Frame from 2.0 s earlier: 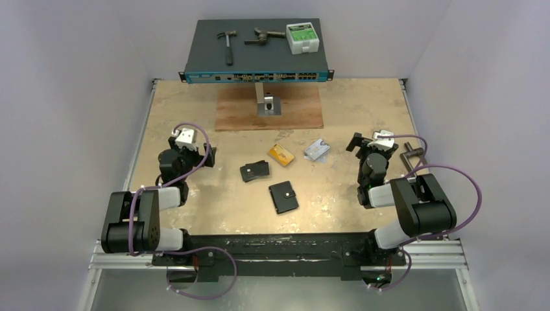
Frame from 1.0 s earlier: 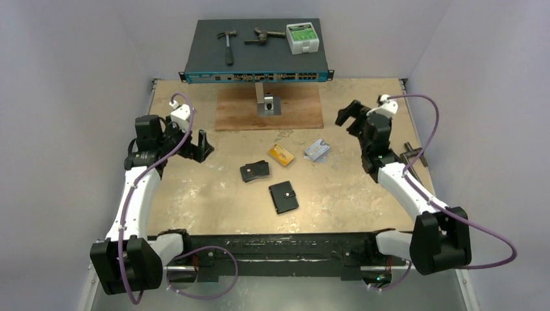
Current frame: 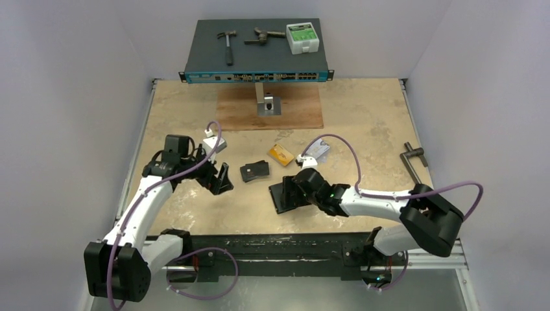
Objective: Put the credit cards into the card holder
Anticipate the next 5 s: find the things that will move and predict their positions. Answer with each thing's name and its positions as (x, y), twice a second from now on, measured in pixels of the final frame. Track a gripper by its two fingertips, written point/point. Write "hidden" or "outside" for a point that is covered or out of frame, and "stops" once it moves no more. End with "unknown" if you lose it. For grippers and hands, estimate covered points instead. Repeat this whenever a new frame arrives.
black card holder: (284, 197) (279, 198) (275, 200) (276, 191) (271, 185) (264, 177) (253, 169) (247, 164) stops
robot's left gripper: (218, 172)/(233, 187) (230, 178)/(242, 197) (234, 176)/(250, 191) (249, 177)/(261, 189) (251, 180)/(262, 188) (255, 175)/(256, 175) (249, 173)/(250, 173) (242, 167)/(244, 167) stops
robot's right gripper: (282, 197)/(301, 193) (279, 197)/(286, 196) (285, 199)/(286, 199) (286, 191)/(287, 191) (280, 181)/(280, 180) (271, 172)/(272, 172) (264, 173)/(280, 169) (254, 166)/(268, 163) (248, 163)/(261, 161) (246, 162)/(253, 161) (248, 165)/(250, 164)

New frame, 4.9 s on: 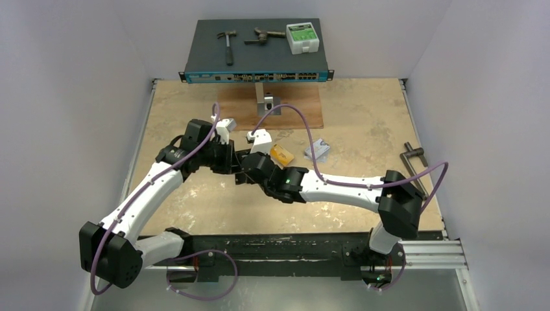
black card holder: (246, 167) (247, 167) (248, 169) (249, 170) (251, 172) (252, 174) (278, 202) (259, 204) (267, 200) (280, 204) (280, 204)
robot's left gripper: (241, 170)/(243, 170) (242, 170)/(244, 170) (244, 172)/(246, 172) (245, 174)/(247, 174) (246, 175)/(248, 175) (246, 175)/(251, 177) (230, 171)/(247, 183) (229, 174)/(241, 194) (231, 177)/(240, 197) (234, 179)/(242, 199) (232, 173)/(244, 192)
robot's right gripper: (248, 165)/(250, 164) (251, 164)/(253, 164) (284, 167)/(285, 167) (269, 171)/(290, 167) (255, 173)/(268, 168) (265, 168)/(267, 168) (279, 194)/(280, 193) (271, 184)/(272, 183) (296, 201)/(297, 201) (308, 200)/(315, 200) (301, 181)/(323, 180)

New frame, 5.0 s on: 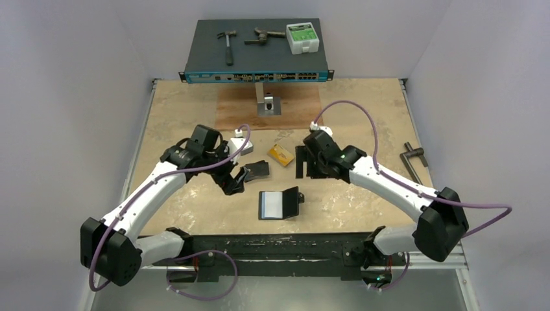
robot's left gripper: (231, 172)/(244, 190) (229, 156)/(243, 172) (227, 151)/(242, 166) (227, 151)/(241, 167) (227, 151)/(241, 167) (228, 151)/(242, 167) (229, 152)/(243, 168) (234, 153)/(246, 170) (236, 149)/(242, 171) (241, 170)/(240, 186) (240, 173)/(240, 183)
robot's right gripper: (298, 174)/(321, 173) (273, 165)/(293, 166) (261, 166)/(278, 168) (258, 171)/(266, 172) (263, 173)/(271, 174) (268, 174)/(271, 175) (268, 174)/(270, 175) (266, 171)/(267, 171) (258, 165)/(258, 164) (253, 172)/(254, 171) (254, 174)/(254, 173)

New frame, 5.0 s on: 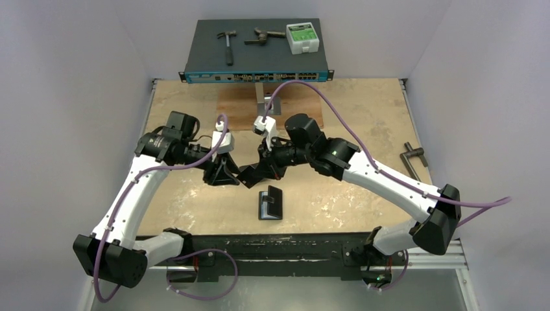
black card holder: (271, 204) (271, 204) (271, 204) (271, 204) (271, 204) (271, 204) (271, 204) (271, 204) (273, 201) (279, 195) (291, 186)
black credit card: (250, 176) (248, 176) (248, 175) (252, 168) (254, 163) (253, 163) hidden hidden hidden hidden hidden
robot's left gripper: (241, 173)/(240, 182) (243, 173)/(243, 180) (244, 175)/(244, 175) (247, 168)/(247, 169) (250, 163)/(250, 163) (250, 161)/(250, 162) (231, 164)/(238, 166) (218, 165)/(228, 164) (218, 165)/(227, 165) (220, 161)/(229, 161) (238, 166)/(248, 170)
robot's right gripper: (253, 173)/(254, 173) (251, 172)/(251, 171) (246, 174)/(251, 164) (263, 165)/(269, 156) (258, 164)/(259, 158) (255, 161)/(255, 161) (249, 209)/(250, 208) (252, 221)/(253, 220) (260, 213)/(260, 212) (282, 200)/(283, 199) (301, 190)/(302, 189)

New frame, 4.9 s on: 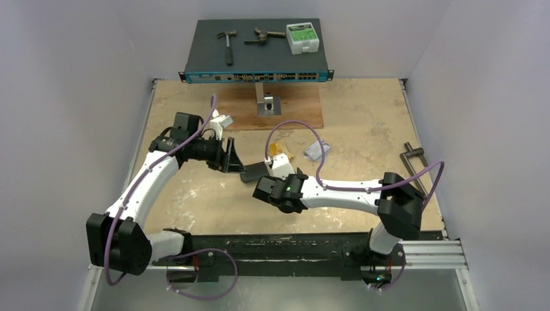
black card holder: (291, 186) hidden hidden (328, 178) (328, 178) stops
robot's left gripper: (236, 167)/(246, 170) (252, 165)/(262, 171) (266, 164)/(276, 171) (285, 171)/(298, 178) (301, 187)/(311, 188) (311, 183)/(320, 184) (313, 183)/(322, 184) (313, 178)/(323, 176) (322, 177)/(326, 177) (323, 178)/(325, 178) (319, 182)/(319, 182)
robot's right gripper: (297, 190)/(298, 190) (324, 187)/(325, 187) (343, 180)/(344, 180) stops

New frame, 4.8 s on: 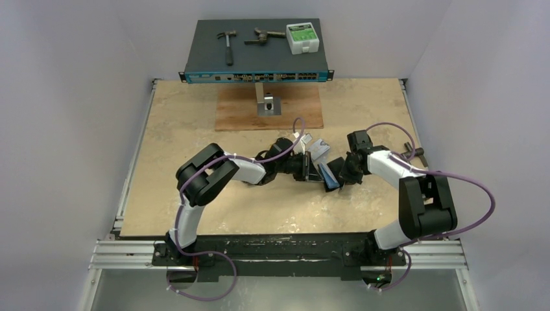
black card holder: (333, 174) (320, 172) (302, 188) (296, 197) stops
black credit card: hidden (339, 178) (329, 172) (317, 178) (315, 186) (316, 192) (317, 199) (312, 202) (304, 203) (297, 204) (303, 203)
robot's left gripper: (323, 180)/(323, 180) (307, 178)/(307, 178) (284, 192)/(285, 192) (278, 195)/(278, 195) (276, 194)/(276, 195) (275, 194)/(276, 195) (275, 194)/(276, 195) (274, 192)/(277, 194) (272, 187)/(282, 192) (275, 188)/(286, 193) (280, 193)/(286, 196)
robot's right gripper: (342, 182)/(343, 182) (339, 178)/(340, 178) (323, 170)/(324, 171) (310, 179)/(310, 179) (314, 183)/(315, 183) (314, 194)/(315, 194) (313, 200)/(314, 201) (303, 202)/(304, 202) (291, 202)/(292, 202) stops

